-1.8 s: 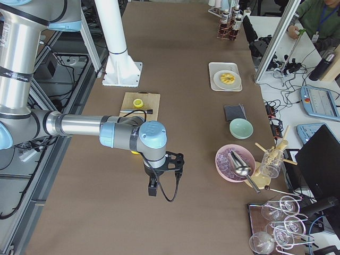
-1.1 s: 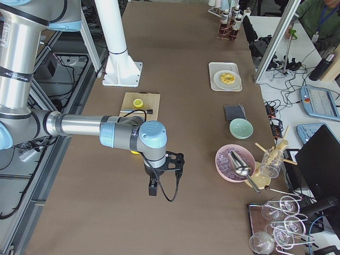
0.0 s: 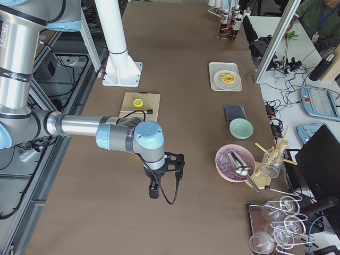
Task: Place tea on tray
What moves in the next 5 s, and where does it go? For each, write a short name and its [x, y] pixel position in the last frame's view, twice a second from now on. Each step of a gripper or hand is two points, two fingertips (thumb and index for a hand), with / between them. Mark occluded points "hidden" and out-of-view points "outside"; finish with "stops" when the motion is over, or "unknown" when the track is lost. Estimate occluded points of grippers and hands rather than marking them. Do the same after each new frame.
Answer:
human hand on the left: [290, 32]/[286, 37] [290, 32]/[287, 37] [291, 31]/[287, 36] [292, 31]/[288, 35] [293, 29]/[289, 33] [293, 29]/[289, 34] [294, 29]/[290, 33] [297, 27]/[294, 31] [299, 26]/[296, 30] [300, 26]/[297, 30] [302, 26]/[299, 30]
robot's left gripper: outside/[176, 0] outside/[177, 0] outside outside outside outside outside/[217, 1] [225, 4]/[223, 9] [228, 6]/[227, 10] [228, 8]/[227, 12] [228, 10]/[227, 13]
robot's right gripper: [160, 175]/[157, 195] [162, 170]/[160, 191] [159, 171]/[160, 192] [162, 168]/[164, 189] [167, 163]/[171, 184] [184, 151]/[190, 169] [192, 140]/[197, 158] [194, 137]/[199, 154] [195, 136]/[199, 153] [197, 136]/[201, 153] [200, 137]/[205, 154]

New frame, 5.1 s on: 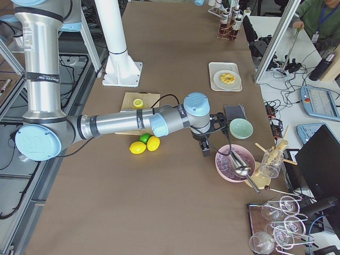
tea bottle with white cap: [224, 23] [224, 23] [224, 23] [224, 23] [224, 23] [225, 19] [223, 17] [218, 16] [214, 15] [203, 40] [192, 54]
reacher tool with green handle: [291, 51] [291, 51] [291, 52] [291, 52] [291, 56] [292, 56] [292, 52] [293, 46] [293, 41] [292, 31] [290, 33]
human hand on the left: [302, 27]/[299, 30] [303, 27]/[299, 32] [303, 28]/[298, 33] [304, 29]/[297, 34] [301, 34]/[297, 38] [301, 34]/[297, 39] [302, 33]/[298, 37] [304, 31]/[299, 36] [306, 30]/[300, 34] [307, 27]/[303, 32] [308, 25]/[304, 31]
robot's left gripper: [228, 10]/[227, 13] [227, 10]/[226, 14] [227, 11]/[226, 14] [226, 11]/[226, 14] [226, 12]/[226, 14] [227, 9]/[227, 11] [230, 0]/[229, 2] outside [216, 3]/[215, 4] [207, 28]/[204, 29] [193, 47]/[190, 49]
robot's right gripper: [200, 137]/[205, 154] [200, 137]/[205, 154] [200, 137]/[205, 154] [200, 137]/[205, 153] [200, 137]/[205, 154] [200, 136]/[205, 153] [200, 136]/[205, 153] [201, 134]/[206, 151] [201, 131]/[207, 148] stops

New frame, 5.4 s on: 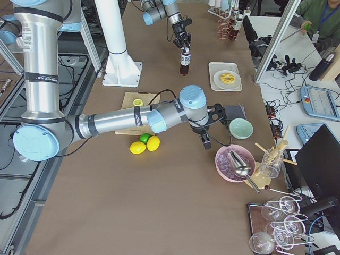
reacher tool with green handle: [290, 36] [289, 36] [288, 36] [287, 36] [286, 36] [286, 36] [287, 35] [289, 34] [293, 36] [300, 38] [302, 40]
human hand on the left: [309, 24]/[305, 31] [308, 24]/[304, 31] [305, 23]/[302, 30] [303, 22]/[300, 30] [302, 23]/[298, 30] [302, 22]/[298, 30] [305, 22]/[300, 29] [308, 21]/[304, 29] [316, 24]/[312, 31] [327, 27]/[323, 34] [332, 29]/[328, 36]
robot's left gripper: [187, 52]/[184, 54] [185, 55]/[181, 57] [184, 55]/[181, 57] [186, 51]/[177, 55] [193, 42]/[186, 44] [200, 23]/[196, 25] [196, 5]/[192, 9] outside/[185, 2] stops
robot's right gripper: [200, 130]/[207, 146] [201, 129]/[207, 145] [201, 128]/[208, 145] [201, 128]/[208, 144] [202, 125]/[208, 141] [203, 118]/[209, 134] [205, 102]/[212, 116] [196, 75]/[207, 85] [188, 54]/[198, 62] [180, 48]/[189, 55] [176, 50]/[185, 56]

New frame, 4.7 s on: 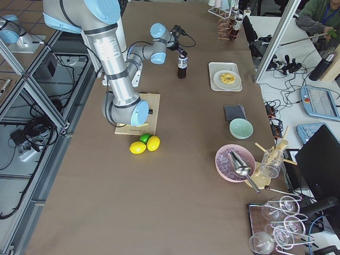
tea bottle with white cap: [182, 65] [182, 65] [182, 65] [182, 65] [182, 65] [185, 62] [188, 59] [201, 56] [215, 54] [218, 55] [222, 57]
human hand on the left: [333, 29]/[329, 36] [331, 29]/[327, 36] [331, 30]/[327, 37] [332, 32]/[327, 39] [332, 34]/[327, 41] [333, 36]/[328, 42] [334, 38]/[329, 45] [334, 36]/[330, 44] [335, 34]/[331, 42] stops
robot's right gripper: [177, 49]/[186, 56] [177, 50]/[185, 57] [178, 51]/[186, 57] [179, 49]/[187, 55] [180, 51]/[187, 56] [182, 51]/[185, 54] [188, 46]/[191, 49] [204, 41]/[207, 43] [220, 41]/[222, 43] [226, 44]/[228, 46] [226, 44]/[228, 47]

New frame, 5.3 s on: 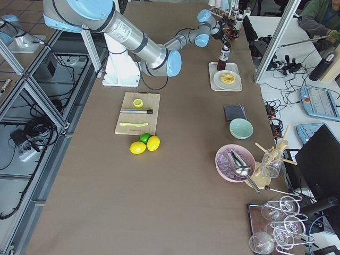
human hand on the left: [336, 32]/[333, 40] [338, 34]/[334, 41] [337, 37]/[332, 44] [335, 40]/[330, 47] [334, 40]/[330, 47] [334, 39]/[329, 47] [334, 39]/[330, 47] [335, 39]/[331, 47] [335, 40]/[331, 48] [334, 41]/[330, 49] [331, 42]/[327, 50]
robot's right gripper: [225, 43]/[229, 47] [226, 36]/[231, 44] [225, 41]/[230, 50] [218, 67]/[222, 78] [205, 107]/[210, 120] [183, 144]/[185, 160] [167, 165]/[166, 183] [164, 170]/[163, 188] [164, 170]/[163, 189] stops

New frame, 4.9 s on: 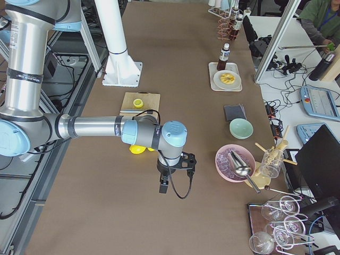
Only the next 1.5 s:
reacher tool with green handle: [303, 47] [300, 39] [299, 28] [301, 16]
human hand on the left: [331, 43]/[327, 50] [328, 41]/[324, 49] [325, 36]/[322, 43] [321, 28]/[319, 34]

